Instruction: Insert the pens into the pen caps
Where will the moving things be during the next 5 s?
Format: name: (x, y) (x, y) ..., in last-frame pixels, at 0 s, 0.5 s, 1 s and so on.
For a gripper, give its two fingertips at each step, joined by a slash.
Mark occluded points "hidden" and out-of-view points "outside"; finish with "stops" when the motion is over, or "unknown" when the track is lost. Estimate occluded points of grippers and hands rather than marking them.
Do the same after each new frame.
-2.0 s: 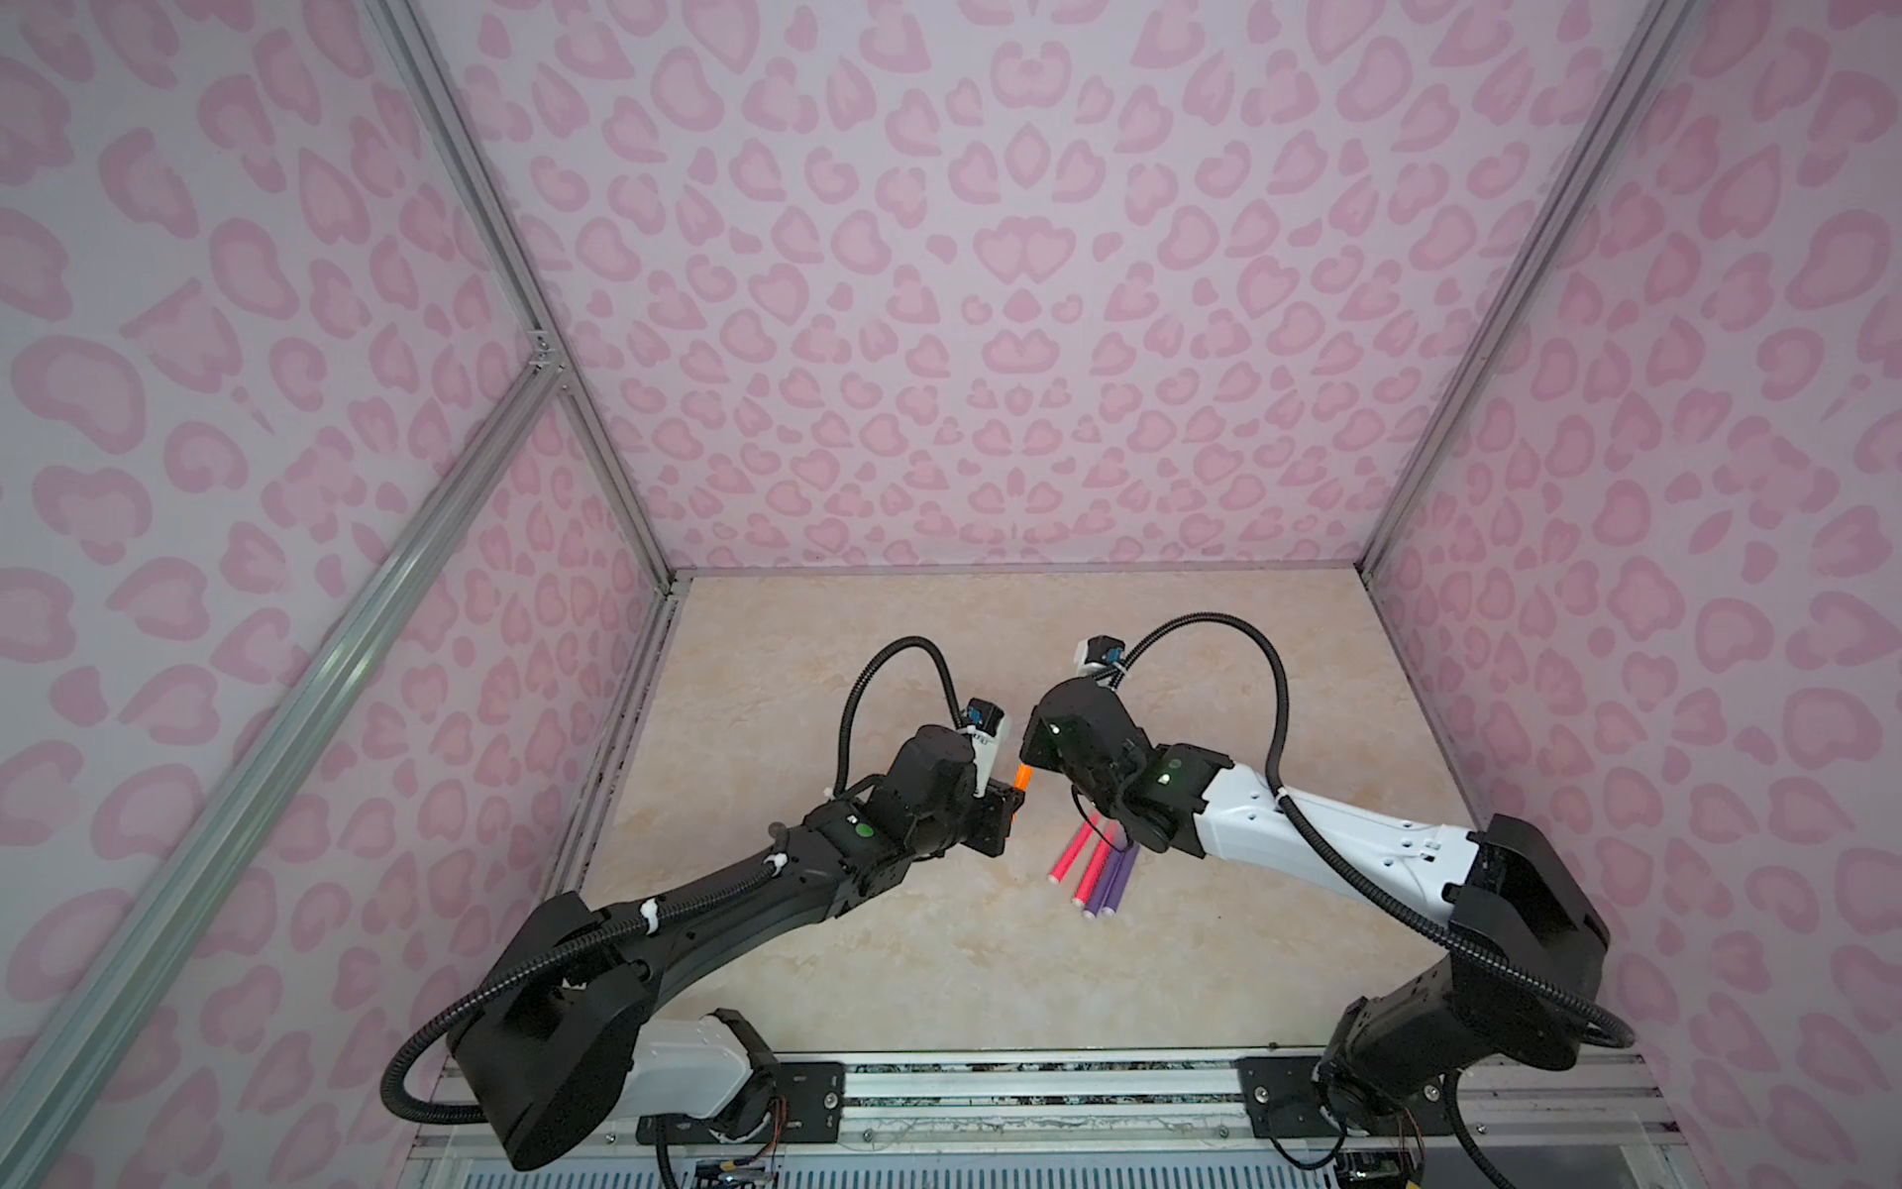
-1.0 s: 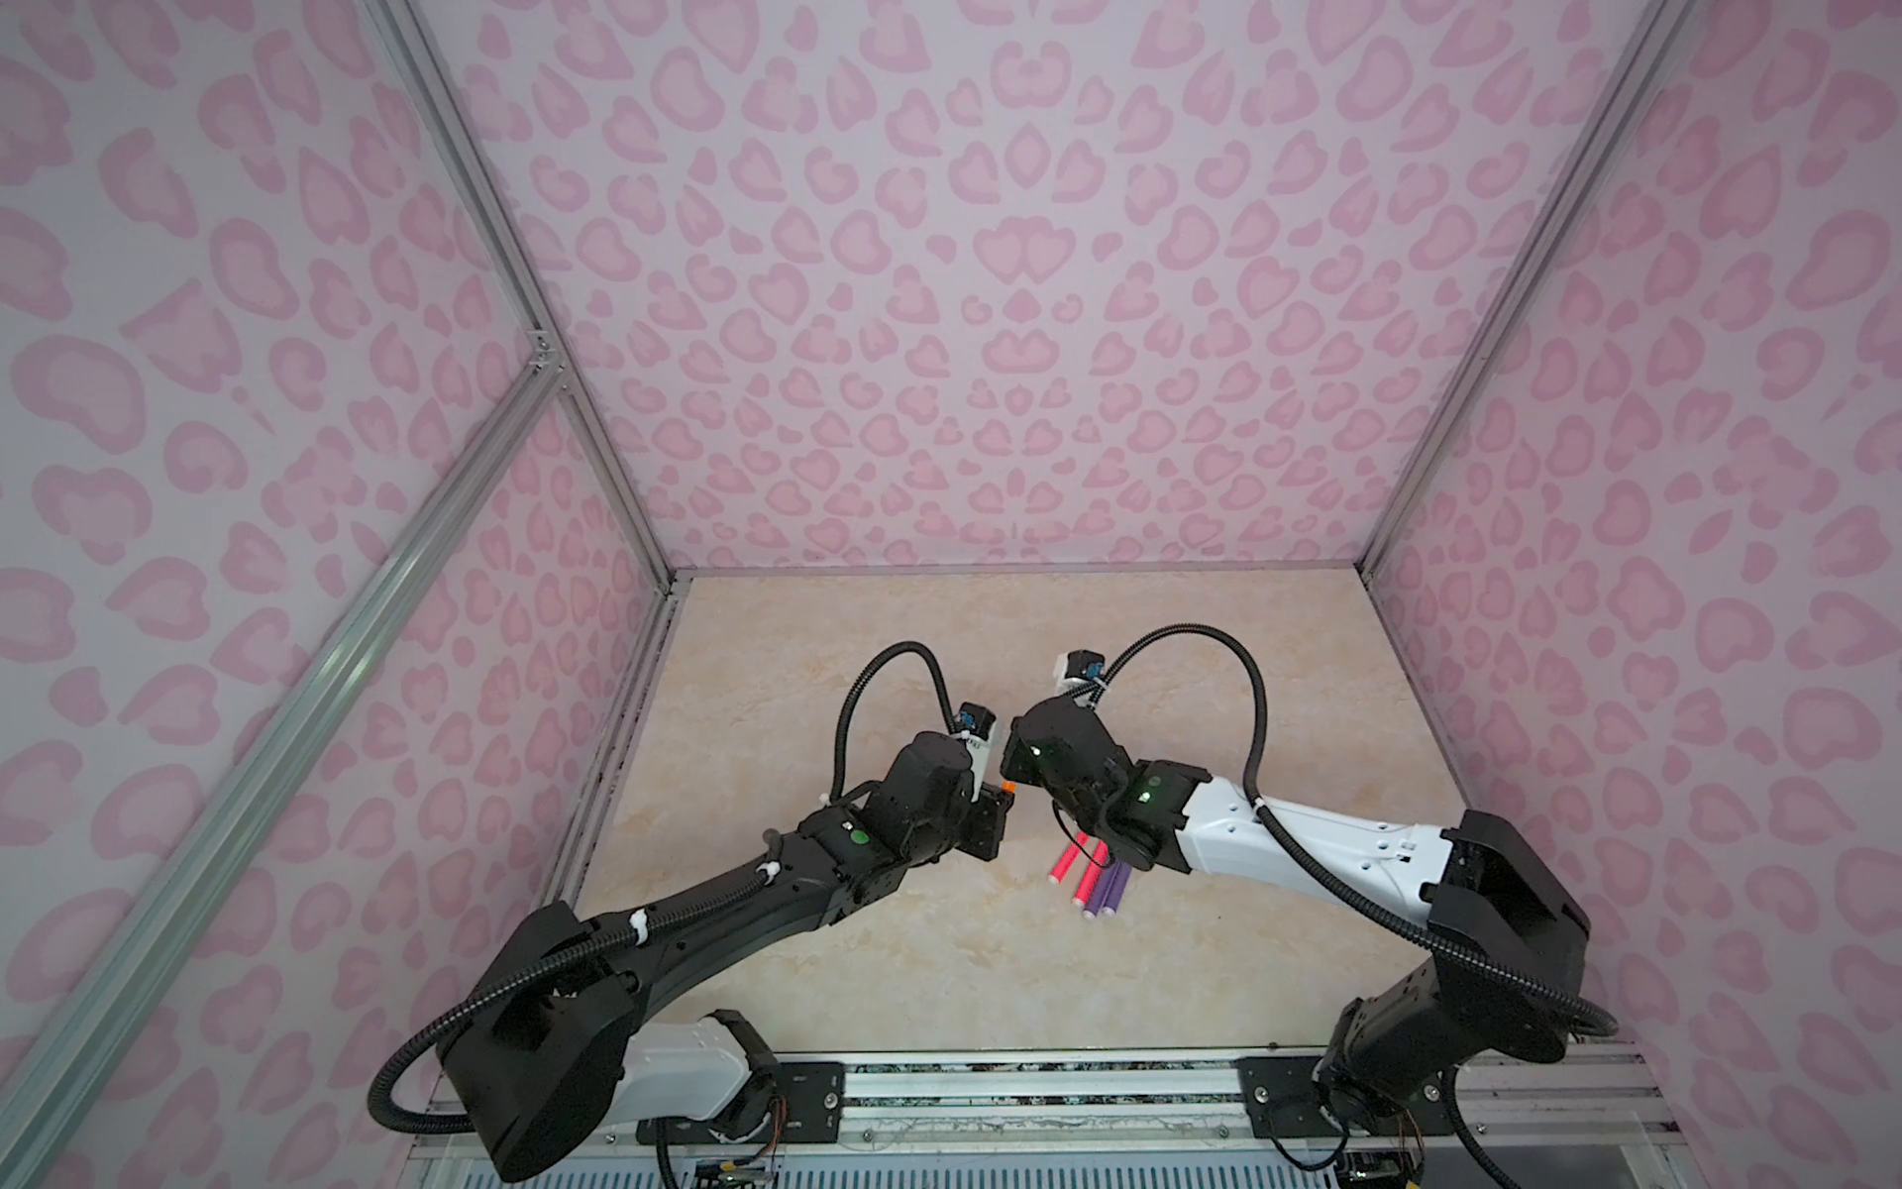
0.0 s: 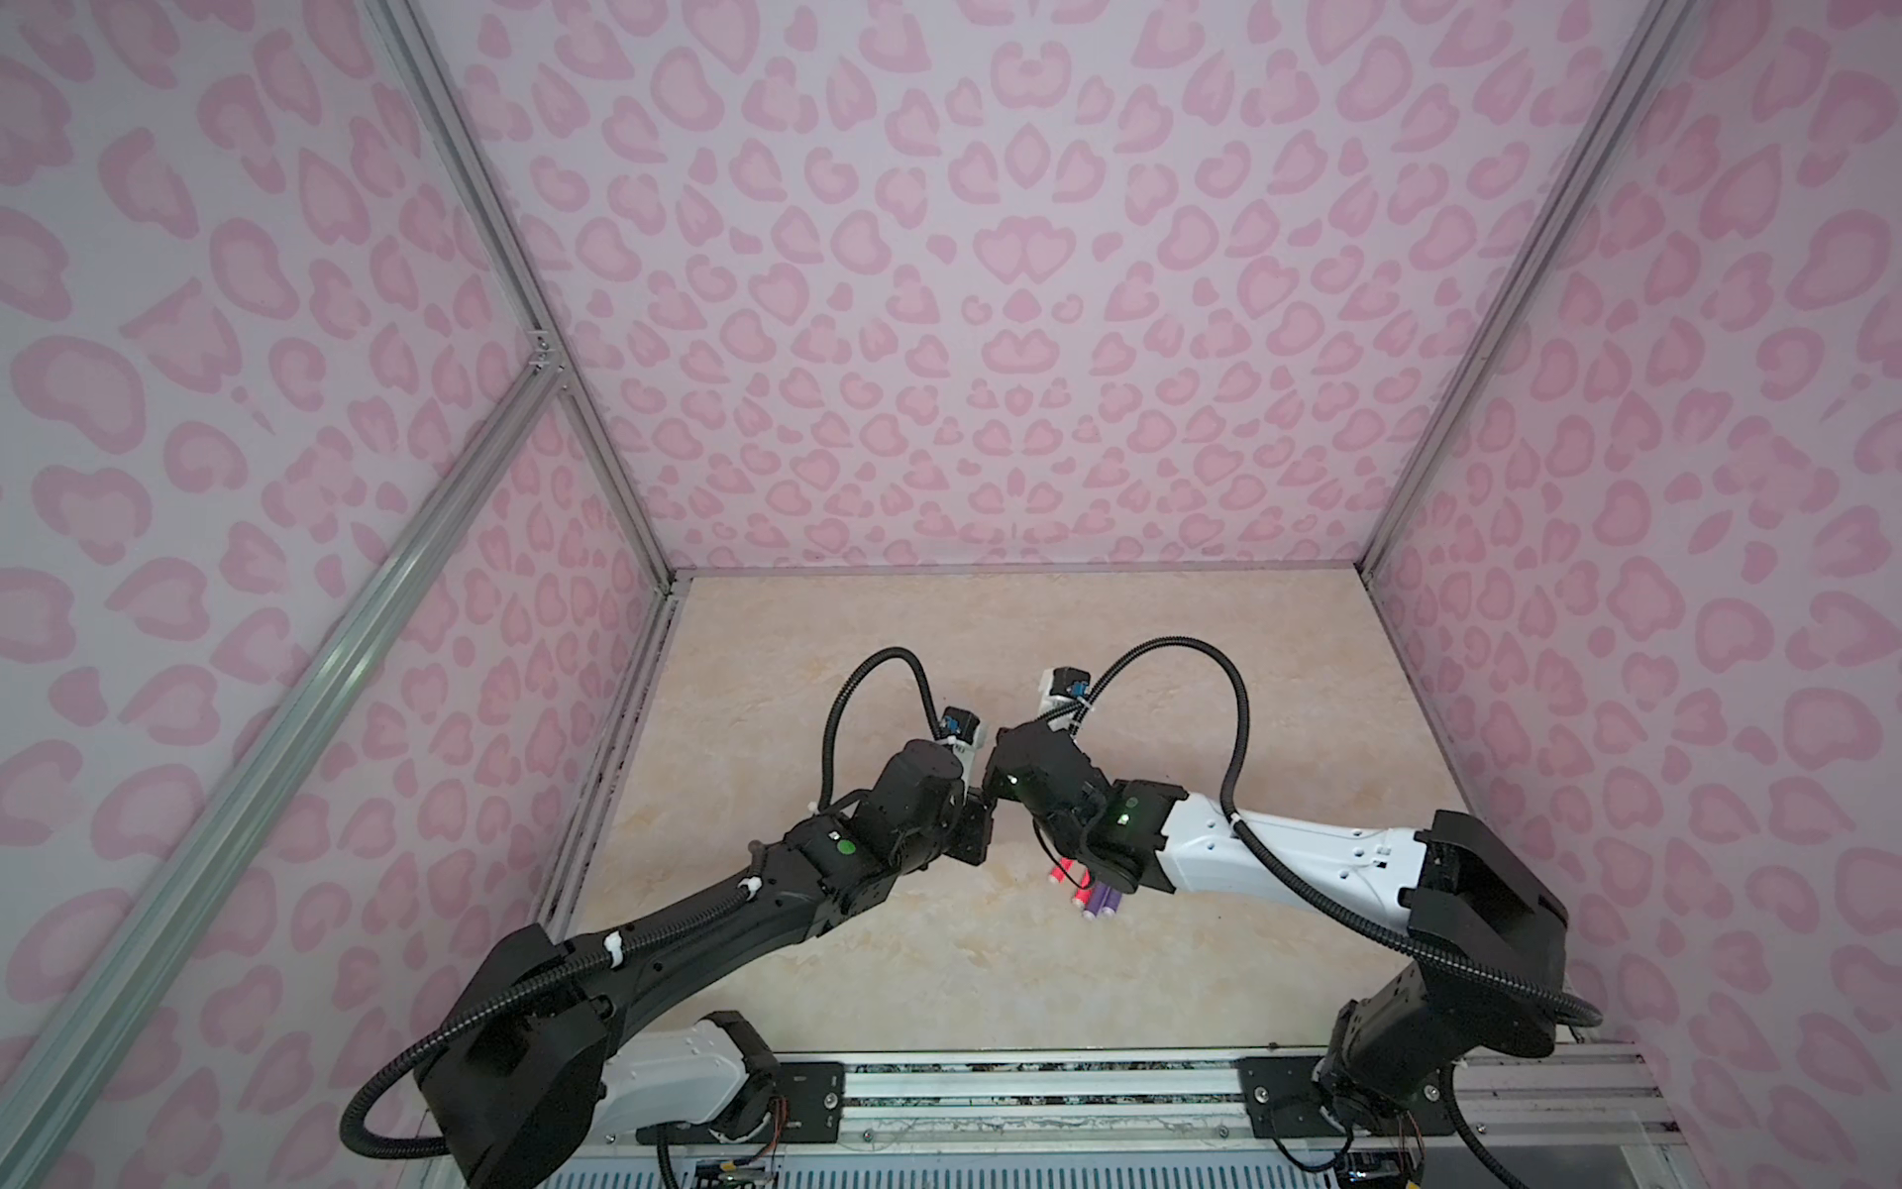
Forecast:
robot's right gripper: (997, 738)/(1004, 739) (987, 745)/(994, 747) (994, 742)/(1000, 743) (1001, 753)/(1006, 754) (1009, 754)/(1013, 754) (1010, 755)/(1014, 754) (989, 733)/(1015, 725) (981, 710)/(1009, 711) (970, 705)/(982, 705) (983, 730)/(989, 730) (987, 755)/(994, 755)

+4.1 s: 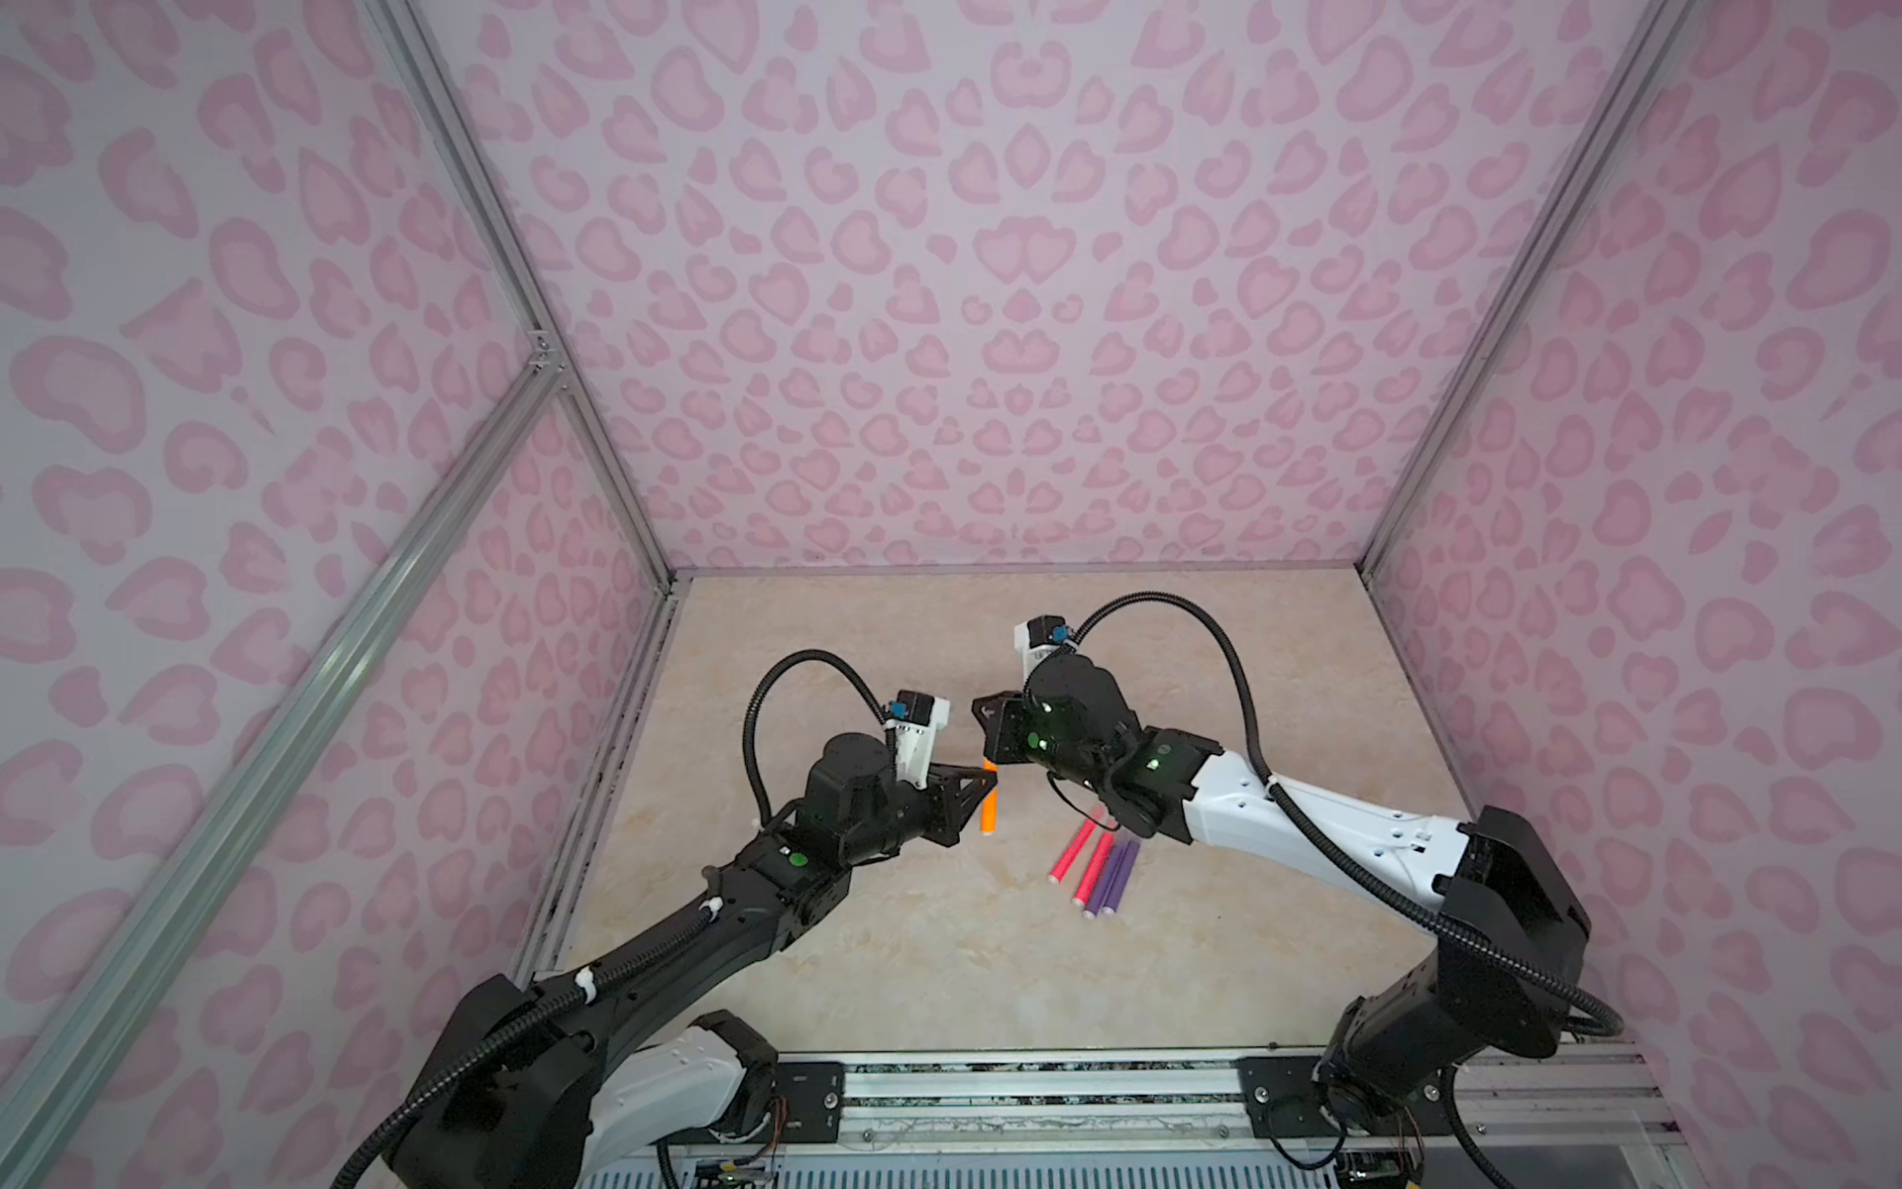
orange pen: (990, 791) (994, 813) (999, 835) (993, 848) (990, 854) (992, 856) (1050, 837) (1054, 844) (1039, 844) (1007, 833) (1002, 829)
clear pen cap: (990, 743) hidden hidden hidden hidden hidden hidden hidden hidden (1022, 792) (1016, 791)
robot's left gripper: (990, 778)/(996, 779) (991, 801)/(997, 803) (993, 819)/(998, 821) (990, 824)/(995, 827) (974, 826)/(980, 828) (942, 762)/(943, 763) (895, 759)/(911, 757) (871, 772)/(902, 768) (869, 778)/(904, 773) (869, 785)/(905, 782) (880, 793)/(905, 791)
robot's right gripper: (974, 707)/(981, 707) (982, 738)/(988, 738) (988, 757)/(994, 757) (988, 765)/(995, 765) (973, 769)/(981, 770) (976, 795)/(984, 795) (1077, 766)/(1084, 768) (1065, 779)/(1071, 782) (1067, 781)/(1086, 791) (1074, 752)/(1100, 765) (1067, 752)/(1093, 763)

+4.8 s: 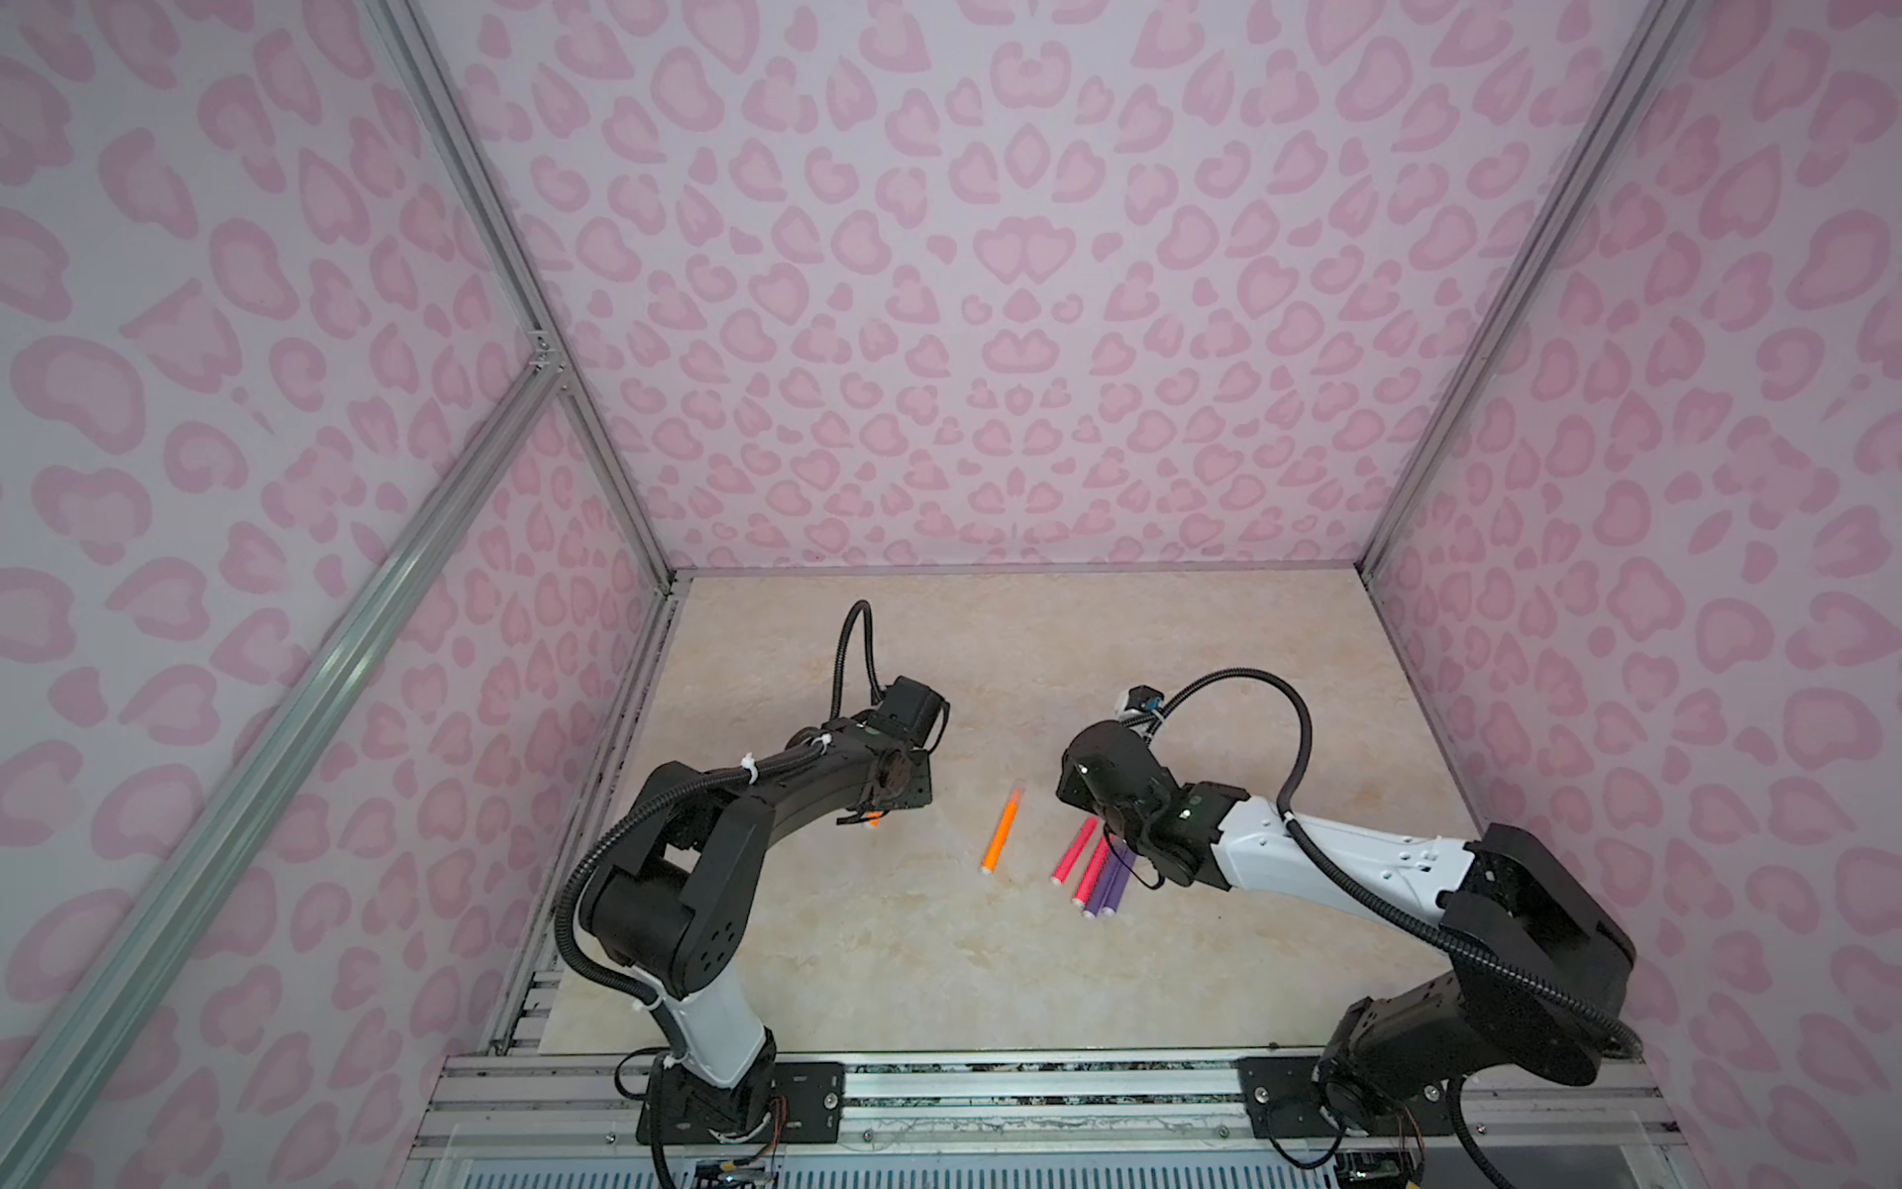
orange pen: (883, 791) (887, 790) (891, 789) (895, 788) (953, 793) (994, 789) stops
robot's left gripper: (879, 789)/(908, 787) (890, 792)/(906, 791) (890, 784)/(909, 783) (898, 783)/(901, 782) (980, 781)/(988, 783) (1000, 785)/(1007, 788) (995, 783)/(1007, 788) (990, 786)/(1010, 794) (1000, 790)/(1009, 794) (993, 791)/(1003, 795) (984, 787)/(1001, 795)
robot's right gripper: (1066, 753)/(1092, 764) (1068, 753)/(1094, 763) (1064, 756)/(1090, 765) (1053, 755)/(1082, 765) (1011, 752)/(1047, 763) (994, 755)/(1007, 759) (994, 756)/(999, 758) stops

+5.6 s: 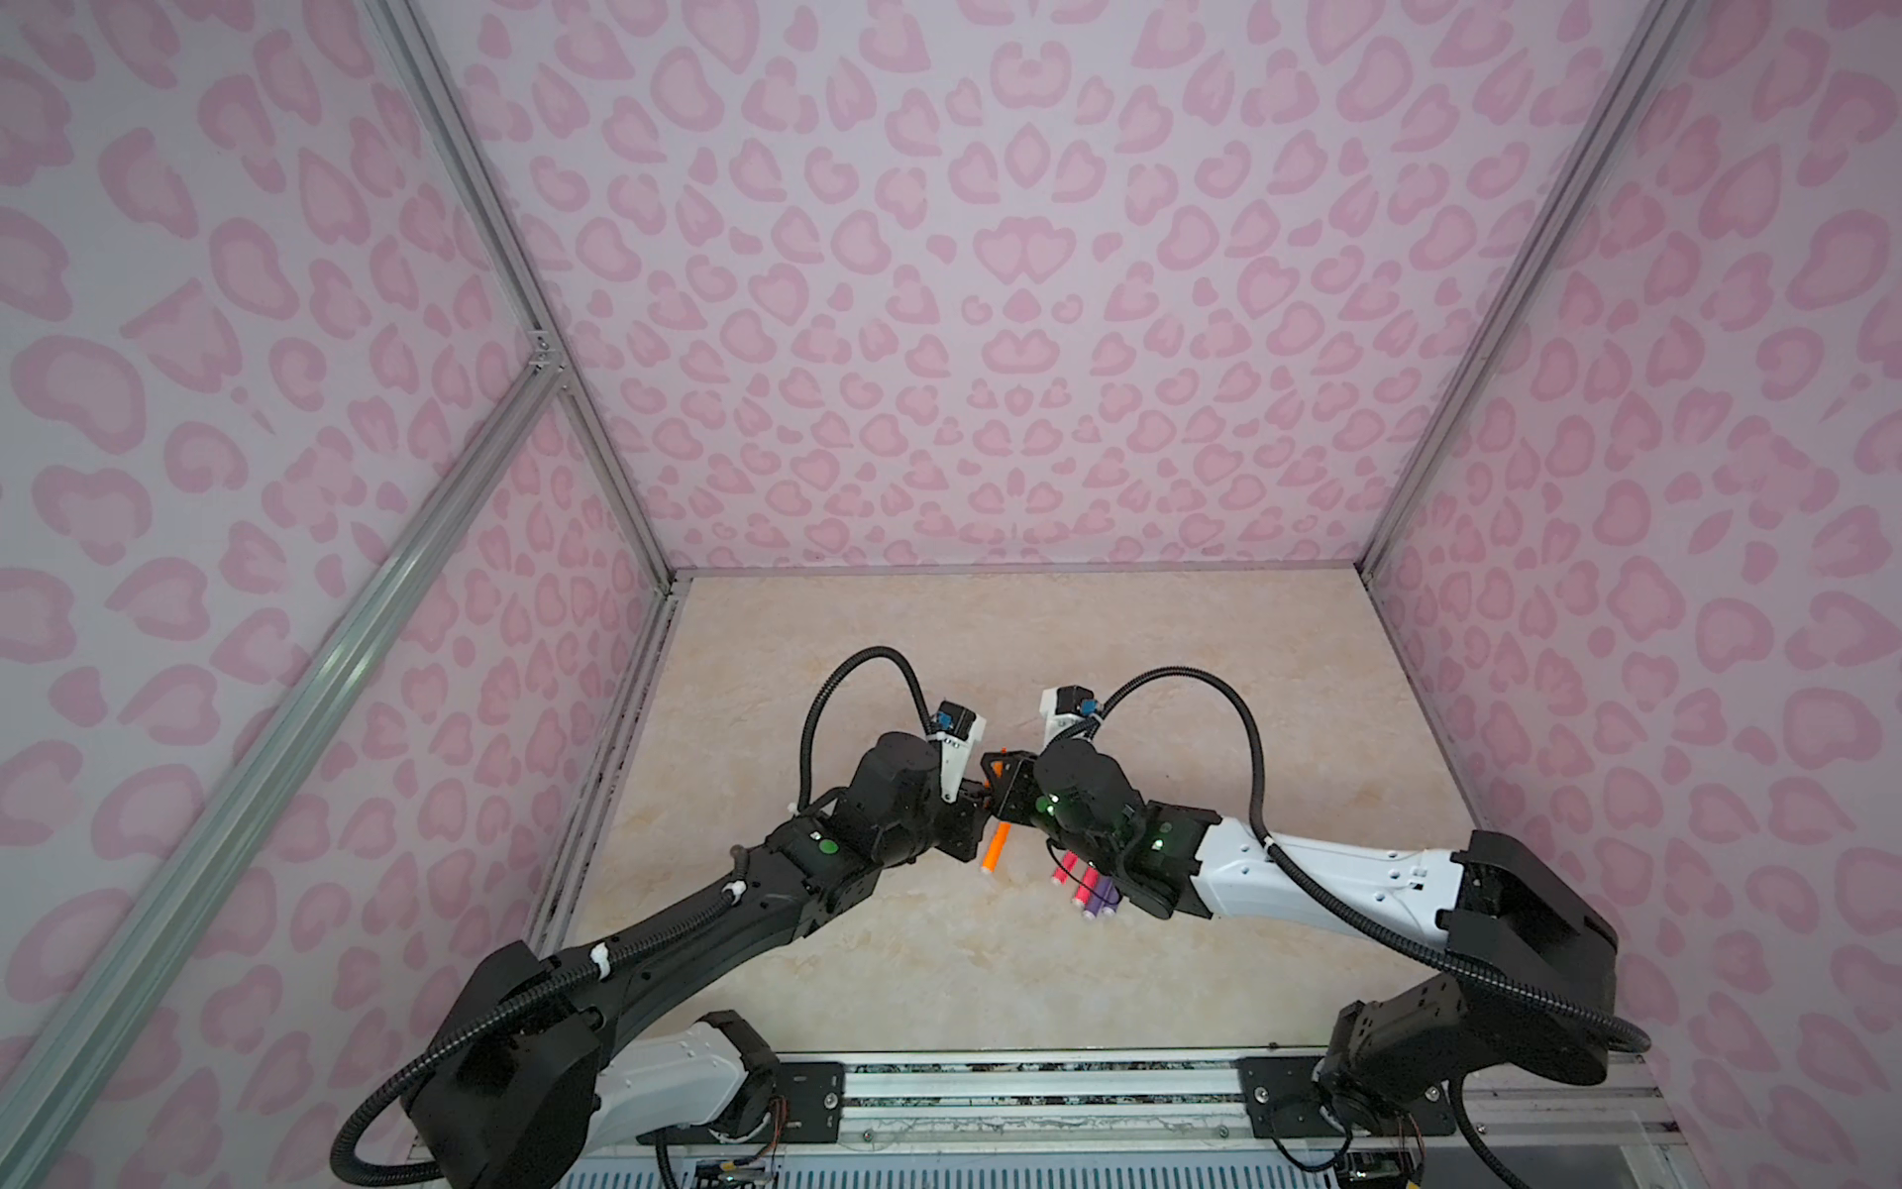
orange pen: (990, 797) (928, 776) (881, 761) (880, 761) (880, 762) (883, 765) (886, 770) (888, 772) (889, 773) (906, 775) (951, 782)
robot's left gripper: (987, 790)/(1002, 797) (963, 773)/(972, 775) (878, 763)/(889, 762) (875, 762)/(885, 760) (878, 762)/(889, 760) (882, 762)/(892, 761) (883, 763)/(893, 762) (884, 764)/(894, 762) (885, 764)/(895, 763) (888, 765)/(898, 763) (944, 771)/(954, 772)
robot's right gripper: (984, 761)/(990, 763) (970, 758)/(1010, 767) (1029, 727)/(1068, 741) (1018, 691)/(1055, 704) (1023, 703)/(1059, 713) (1027, 718)/(1061, 726) (1031, 722)/(1055, 727) (1028, 724)/(1050, 729) (1029, 720)/(1049, 726) (1031, 720)/(1040, 722) (1046, 717)/(1053, 719)

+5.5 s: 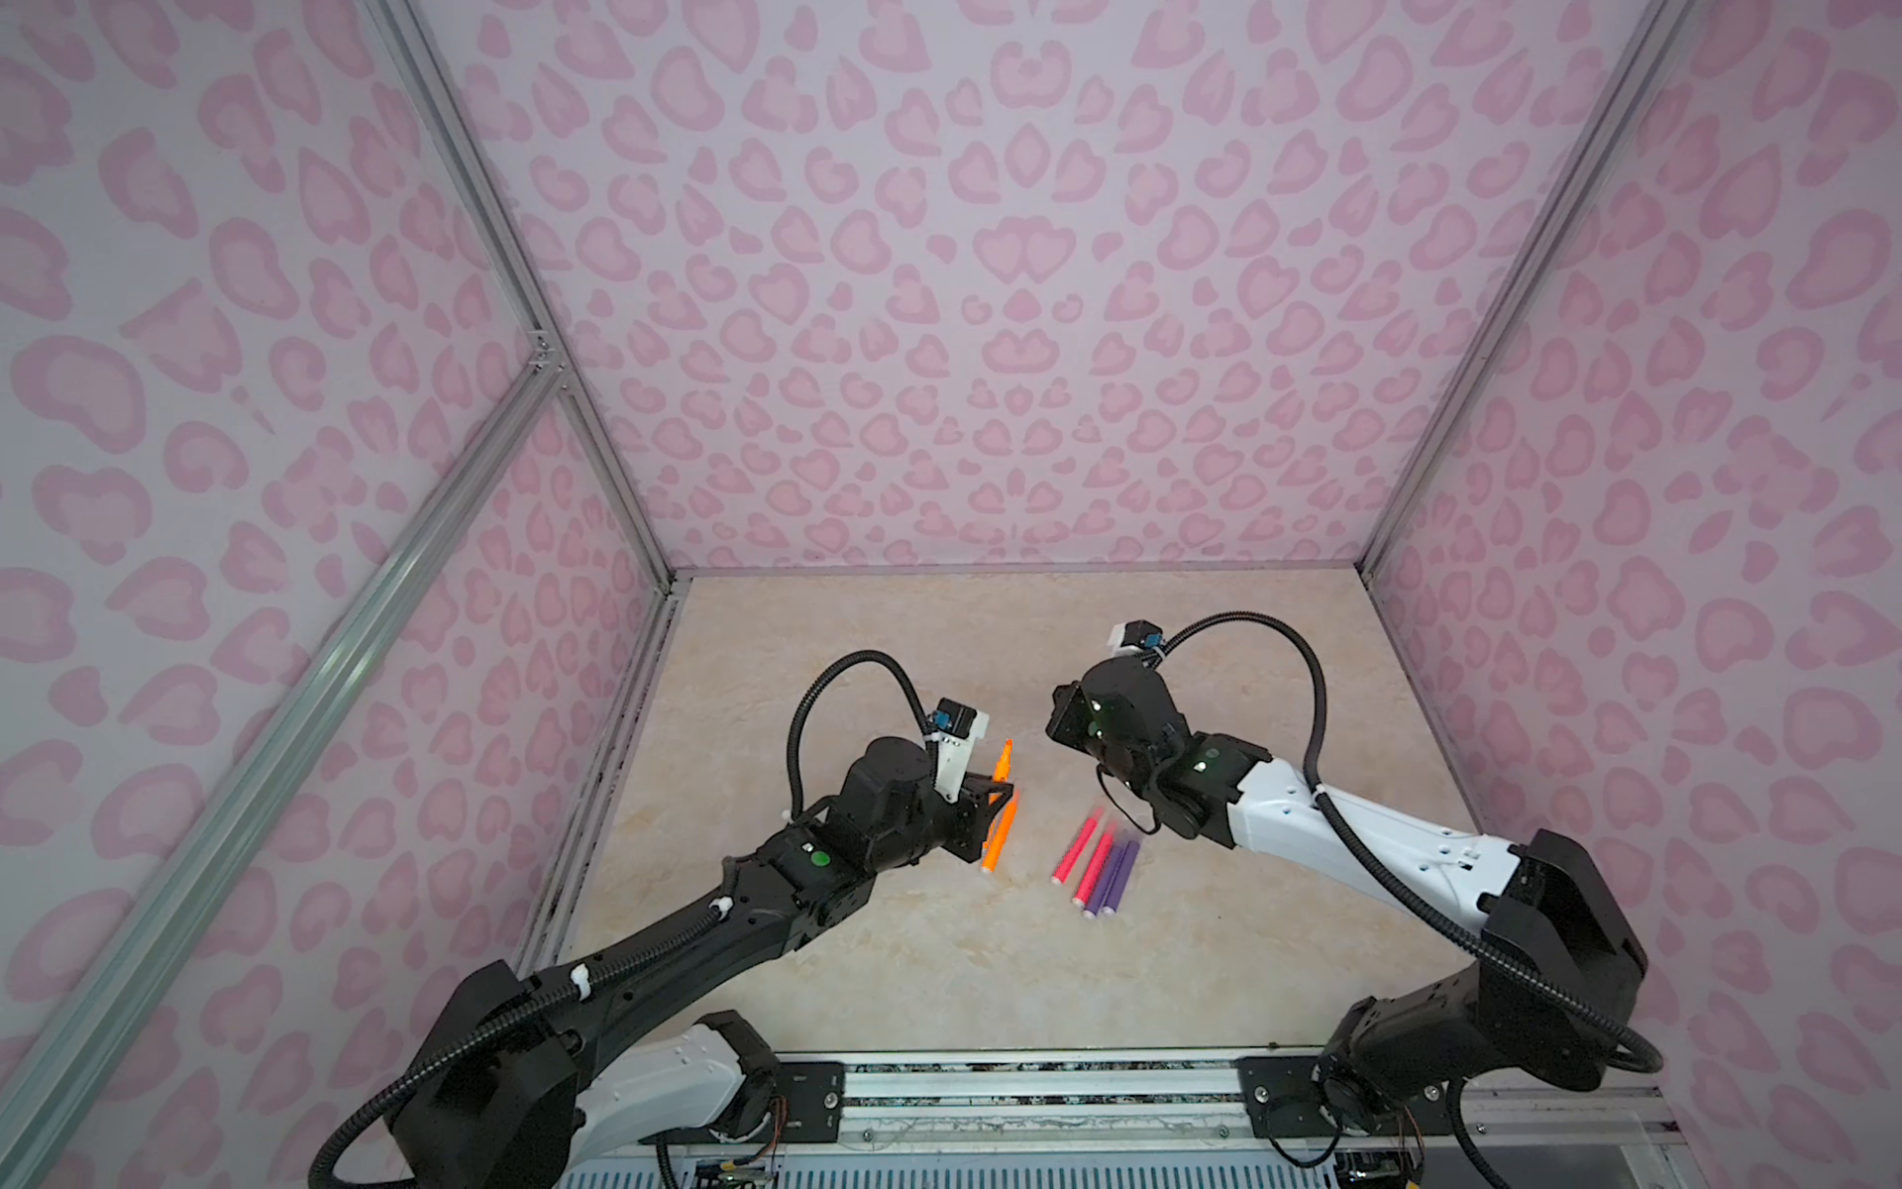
robot's right gripper: (1059, 691)/(1065, 694) (1016, 696)/(1024, 698) (997, 708)/(1004, 709) (1004, 704)/(1011, 706) (1001, 709)/(1007, 710) (986, 728)/(993, 729) (982, 738)/(987, 739) (988, 747)/(992, 747) (993, 749)/(996, 748) (988, 760)/(1000, 755) (974, 686)/(999, 688)

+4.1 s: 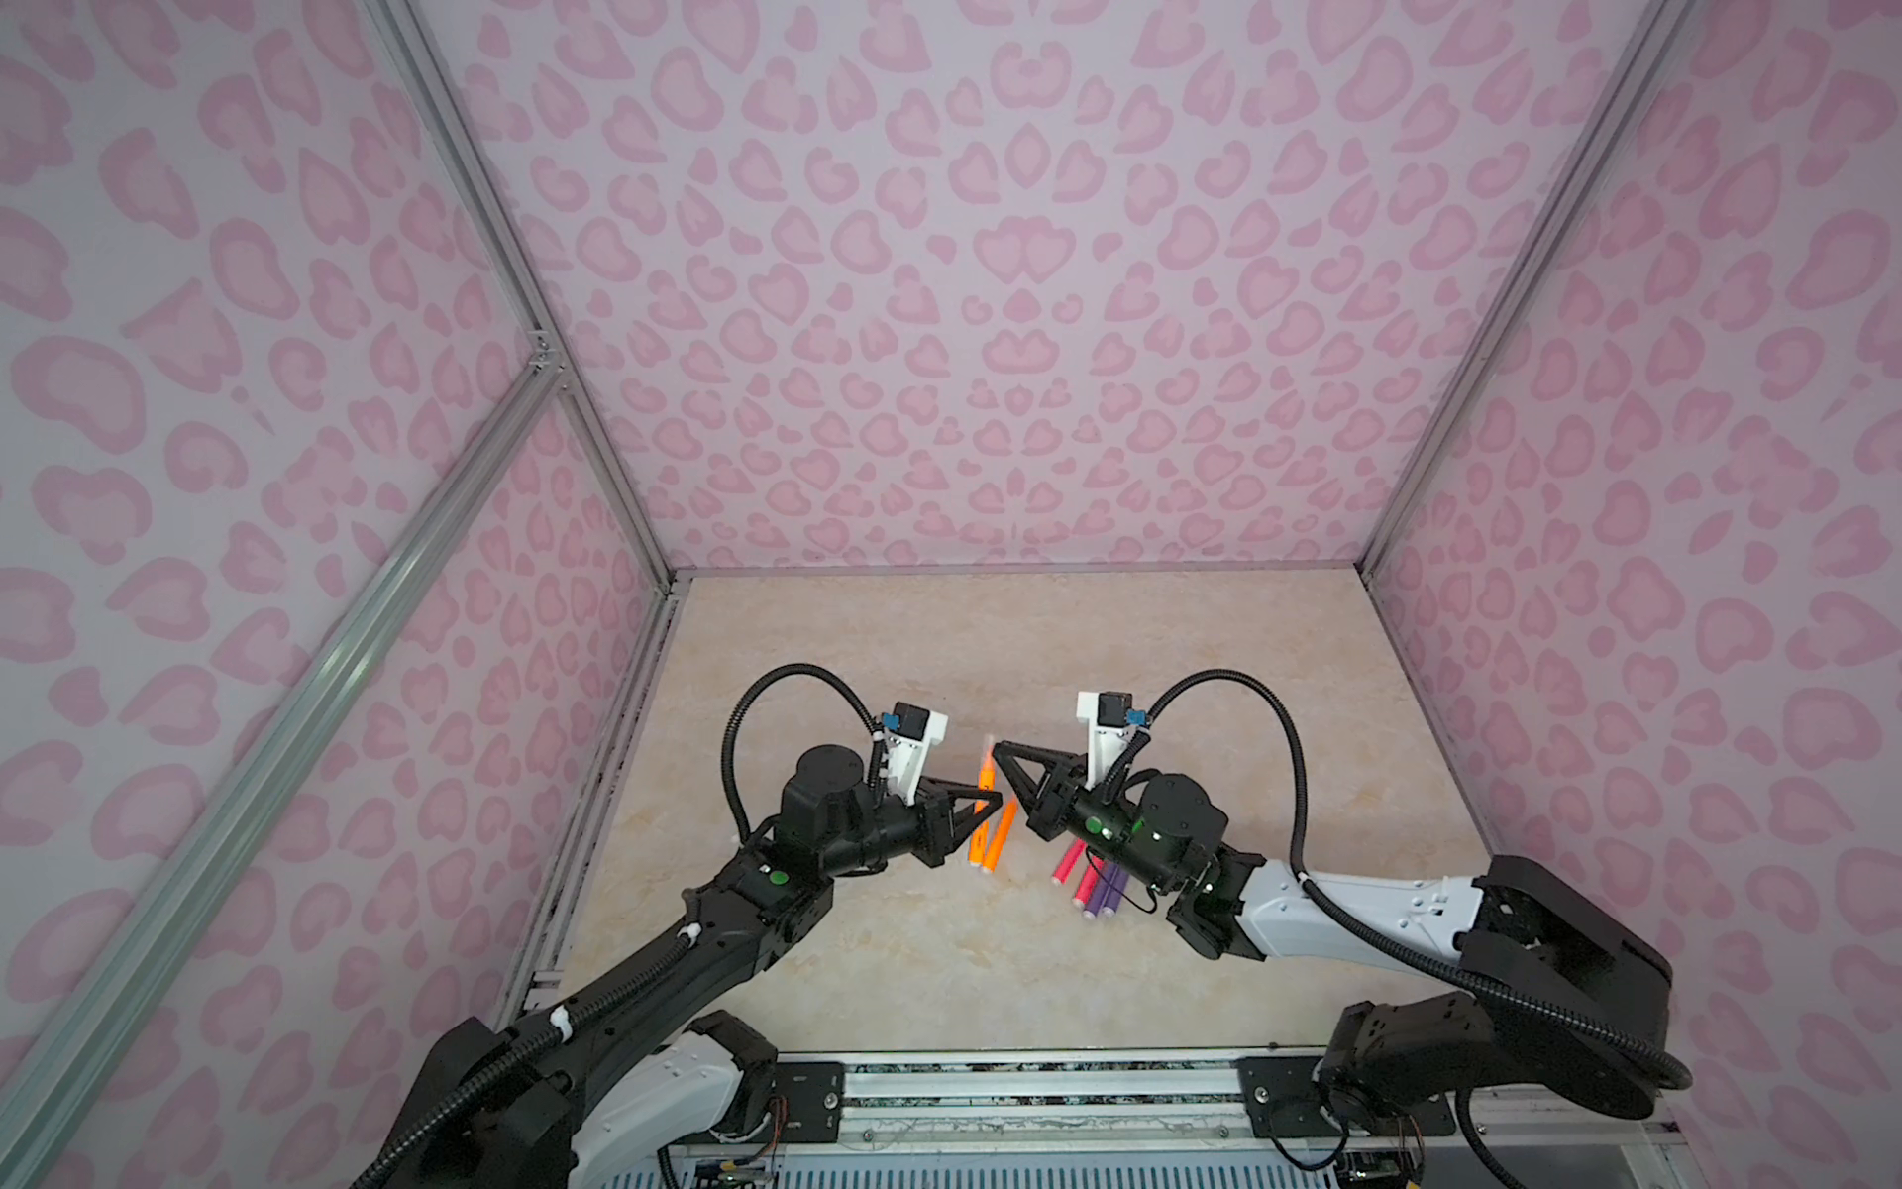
orange pen: (981, 814) (973, 795) (966, 779) (969, 787) (972, 795) (970, 804) (969, 813) (949, 799) (952, 792) (970, 801) (987, 806)
robot's left gripper: (993, 795)/(999, 798) (986, 776)/(992, 779) (975, 767)/(983, 770) (976, 769)/(984, 772) (978, 777)/(985, 780) (975, 805)/(982, 807) (981, 811)/(988, 814) (941, 772)/(950, 772) (943, 800)/(952, 800) (955, 806)/(984, 805) (866, 765)/(937, 766)
robot's right gripper: (994, 752)/(997, 751) (985, 745)/(1004, 737) (966, 689)/(991, 691) (952, 698)/(963, 698) (957, 711)/(963, 711) (956, 744)/(963, 744) (966, 749)/(972, 749) (1036, 738)/(1085, 744) (1180, 708)/(1243, 719) (1313, 761)/(1380, 779) (1279, 747)/(1350, 757)

